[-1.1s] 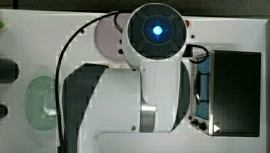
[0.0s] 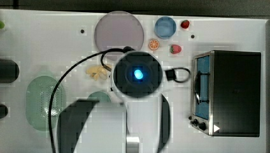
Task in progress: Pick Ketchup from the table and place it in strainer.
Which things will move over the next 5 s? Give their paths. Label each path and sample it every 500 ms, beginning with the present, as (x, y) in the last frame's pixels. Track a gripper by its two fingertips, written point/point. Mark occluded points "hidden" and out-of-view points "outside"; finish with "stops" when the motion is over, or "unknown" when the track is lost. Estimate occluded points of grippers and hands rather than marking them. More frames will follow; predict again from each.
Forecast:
red ketchup bottle: hidden hidden (130, 85) (130, 85) (130, 85) (129, 84) (127, 82) (99, 88) (70, 95) (41, 102) (45, 103)
gripper: (145, 95)/(122, 81) (141, 93)/(118, 91) (141, 93)/(120, 95) (139, 91)/(121, 93) (139, 94)/(122, 96) (136, 95)/(124, 97) (135, 93)/(121, 96) (108, 88)/(89, 89) (58, 106)/(40, 108) (39, 115)/(22, 116) (49, 115)/(27, 114)

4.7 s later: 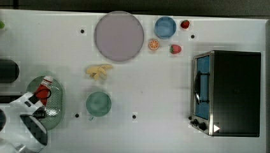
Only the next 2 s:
red ketchup bottle: (40, 102) (49, 104) stops
gripper: (41, 114)/(23, 114) (49, 113)/(28, 111) (53, 97)/(29, 94) (102, 88)/(80, 76) (160, 99)/(141, 76)

